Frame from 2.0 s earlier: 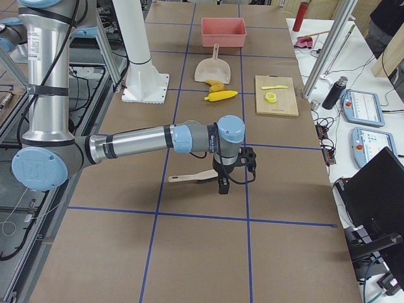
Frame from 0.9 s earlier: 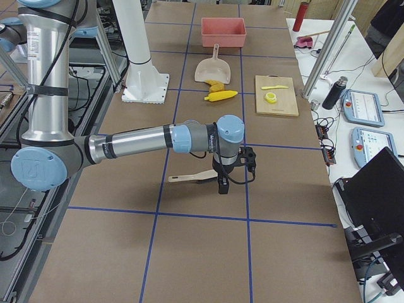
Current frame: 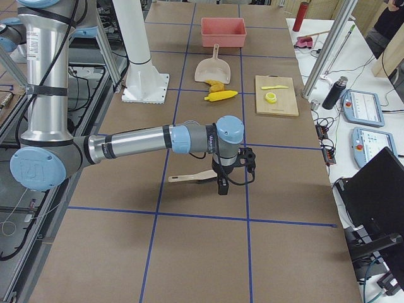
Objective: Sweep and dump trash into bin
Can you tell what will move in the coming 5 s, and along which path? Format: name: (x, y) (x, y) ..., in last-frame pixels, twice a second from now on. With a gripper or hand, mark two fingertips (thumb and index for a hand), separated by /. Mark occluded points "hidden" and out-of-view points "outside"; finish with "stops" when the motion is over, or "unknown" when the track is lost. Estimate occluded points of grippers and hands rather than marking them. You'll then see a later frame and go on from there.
robot's left gripper: (219, 3)/(217, 7) (217, 3)/(216, 7) (217, 2)/(216, 6) (219, 2)/(218, 6) (227, 2)/(224, 6) (233, 12)/(227, 16) (233, 28)/(224, 32) (229, 39)/(218, 42) (223, 48)/(211, 50) (221, 51)/(209, 52) (220, 54)/(208, 54)
robot's right gripper: (218, 172)/(221, 192) (219, 168)/(222, 189) (210, 159)/(212, 179) (192, 154)/(196, 173) (184, 159)/(187, 177) (181, 168)/(185, 185) (183, 168)/(187, 185) (180, 174)/(184, 190) (180, 173)/(184, 190) (181, 176)/(183, 186) (184, 175)/(185, 180)

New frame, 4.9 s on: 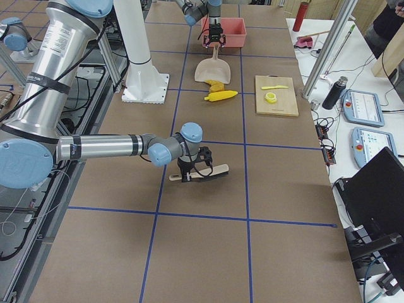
beige hand brush with black bristles: (200, 174) (213, 154) (222, 136) (226, 119) (228, 107) (219, 104) (214, 98) (213, 91) (212, 82) (212, 73) (214, 66)
yellow corn cob: (222, 95) (222, 95) (222, 95) (222, 95) (222, 95) (222, 95) (222, 94) (221, 90) (218, 84) (215, 78) (213, 74)
tan ginger-shaped piece: (215, 83) (215, 83) (215, 83) (215, 83) (215, 83) (215, 83) (215, 82) (215, 80) (213, 75) (211, 71) (209, 67)
orange-brown potato-shaped piece: (215, 88) (215, 88) (215, 88) (215, 88) (215, 88) (215, 88) (215, 87) (214, 84) (211, 79) (208, 73) (206, 69)
robot's right gripper: (182, 178)/(184, 182) (192, 162)/(194, 167) (209, 137)/(210, 141) (214, 116)/(215, 119) (209, 109)/(210, 111) (201, 105)/(202, 107) (197, 99)/(198, 102) (195, 87)/(196, 90) (192, 77)/(192, 80) (194, 70)/(194, 73) (197, 63)/(196, 66)

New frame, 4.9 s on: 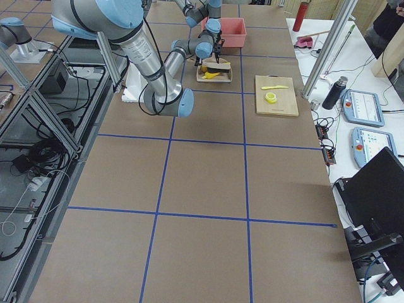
beige hand brush with black bristles: (212, 66) (221, 66) (234, 72) (249, 79) (252, 96) (247, 120) (242, 144) (235, 150) (228, 147) (224, 148) (221, 152)
beige dustpan: (214, 68) (215, 68) (215, 68) (215, 68) (219, 61) (228, 48) (236, 35) (233, 25) (223, 15) (219, 11) (217, 10)
yellow corn cob: (213, 74) (213, 73) (214, 73) (214, 73) (219, 65) (228, 50) (237, 36) (234, 26) (224, 18) (223, 18) (225, 21)
tan ginger-shaped piece: (209, 67) (209, 66) hidden hidden hidden hidden (230, 30) (225, 23) (218, 13) stops
orange-brown potato-shaped piece: (206, 69) (206, 68) hidden hidden hidden hidden (228, 35) (222, 28) (214, 17) stops
robot's left gripper: (216, 57)/(212, 57) (216, 57)/(212, 57) (216, 57)/(212, 57) (217, 57)/(212, 57) (217, 56)/(213, 56) (222, 50)/(217, 51) (229, 29)/(224, 30) (219, 8)/(216, 10) (208, 3)/(205, 5) outside/(202, 2) outside
robot's right gripper: (196, 64)/(196, 67) (204, 61)/(203, 64) (215, 60)/(214, 63) (232, 70)/(232, 74) (228, 102)/(228, 106) (221, 128)/(222, 132) (219, 149)/(220, 154) (217, 151)/(217, 155) (210, 144)/(210, 149) (204, 147)/(205, 152) (203, 151)/(203, 155)

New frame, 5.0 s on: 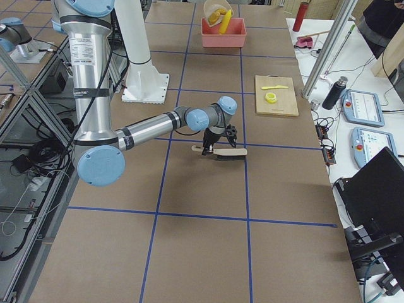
beige dustpan: (217, 9) (218, 9) (219, 8) (220, 10) (213, 27) (207, 44) (206, 56) (207, 66) (209, 69) (210, 72) (211, 73)
yellow corn cob: (225, 21) (230, 26) (234, 30) (238, 34) stops
robot's left gripper: outside outside outside outside/(213, 1) (217, 20)/(212, 21) (210, 37)/(206, 38) (207, 50)/(203, 50) (211, 55)/(207, 55) (213, 58)/(209, 58) (215, 61)/(211, 61) (215, 62)/(211, 62)
robot's right gripper: (203, 151)/(203, 155) (201, 151)/(202, 155) (201, 152)/(201, 156) (200, 151)/(200, 155) (200, 146)/(201, 157) (218, 140)/(218, 155) (243, 143)/(244, 160) (244, 164)/(247, 183) (239, 180)/(241, 202) (234, 191)/(235, 213) (234, 190)/(236, 213)

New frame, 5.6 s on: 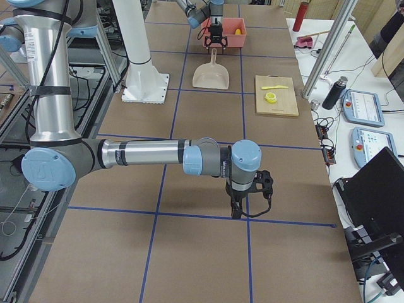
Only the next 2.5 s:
person's hand: outside outside outside (370, 16)/(364, 21) (363, 22)/(357, 26) (354, 28)/(349, 33)
robot's left gripper: (222, 56)/(209, 56) (235, 41)/(223, 43) (241, 22)/(234, 28) (236, 10)/(233, 16) (227, 2)/(227, 8) outside/(226, 5)

